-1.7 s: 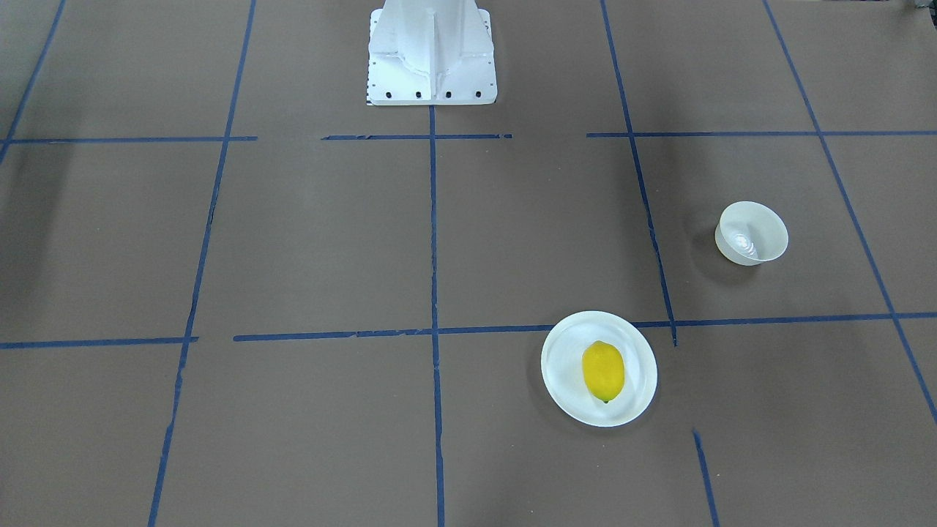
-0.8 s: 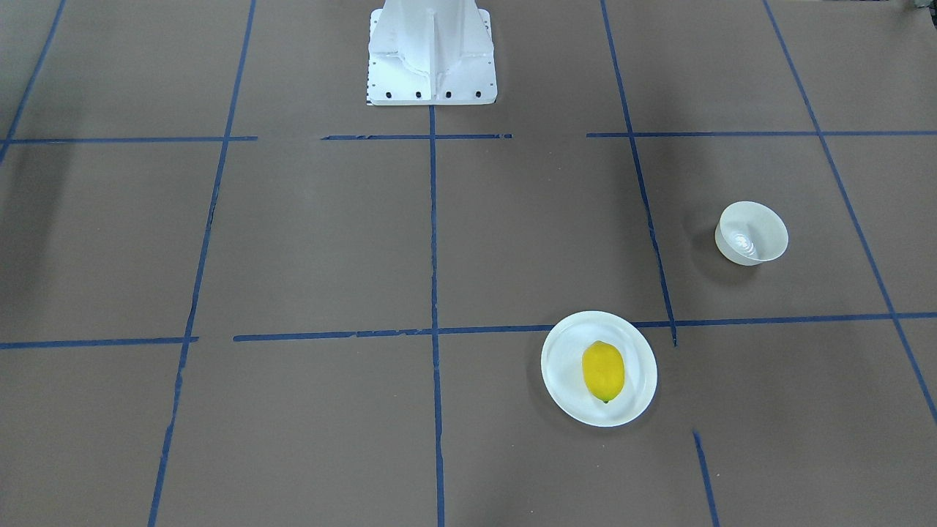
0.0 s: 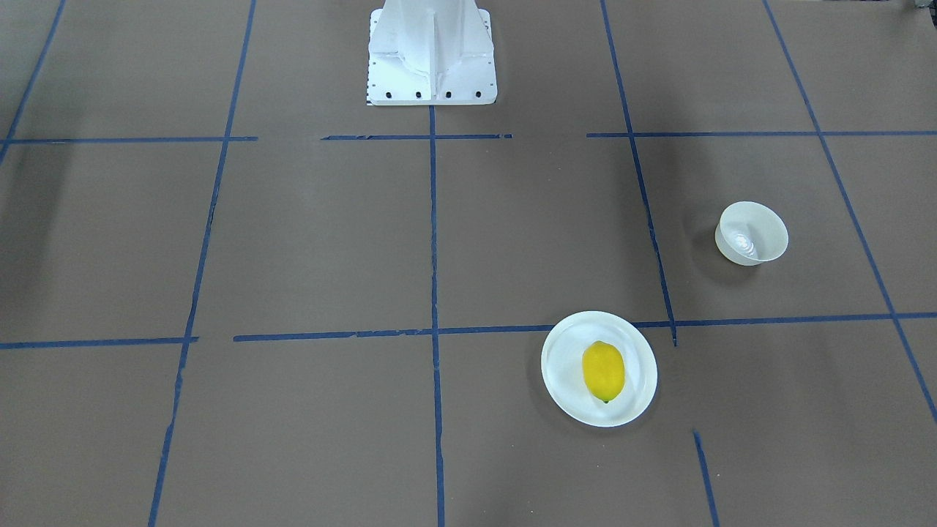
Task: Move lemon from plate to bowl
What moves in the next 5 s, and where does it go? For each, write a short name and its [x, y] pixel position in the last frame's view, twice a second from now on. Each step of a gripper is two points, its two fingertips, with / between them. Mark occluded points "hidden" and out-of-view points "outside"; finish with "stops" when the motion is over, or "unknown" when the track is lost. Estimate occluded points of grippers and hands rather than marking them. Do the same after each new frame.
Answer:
yellow lemon: [603, 372] [603, 372] [603, 372] [603, 372] [603, 372] [603, 372] [633, 345] [679, 302] [726, 259] [749, 242] [770, 227]
black robot gripper: outside outside outside [628, 339]/[644, 357] [609, 352]/[636, 364] [590, 364]/[628, 372] [612, 341]/[655, 345] [658, 298]/[701, 299] [704, 255]/[748, 252] [727, 238]/[769, 235] [750, 223]/[790, 220]

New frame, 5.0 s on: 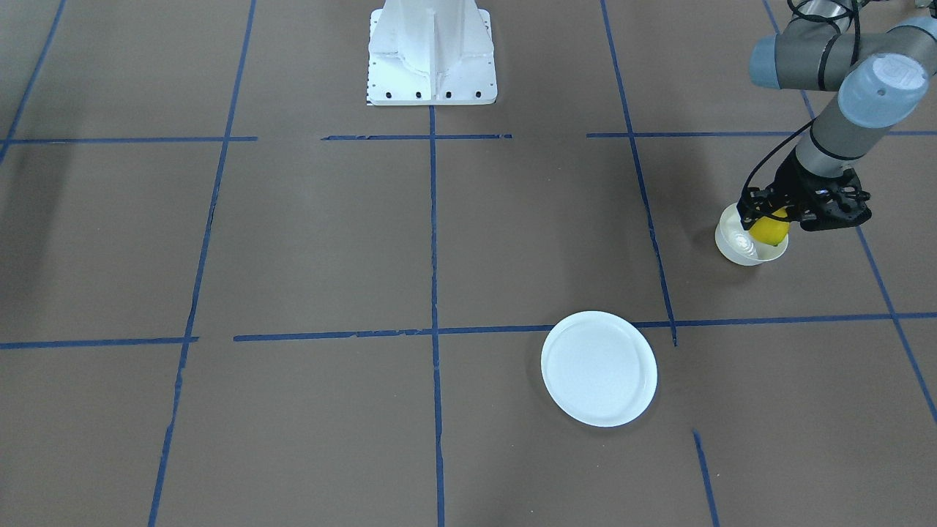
black robot gripper: [748, 224]/[788, 221] [769, 209]/[814, 210] [791, 193]/[840, 198] [805, 183]/[858, 190] outside outside outside outside outside outside outside

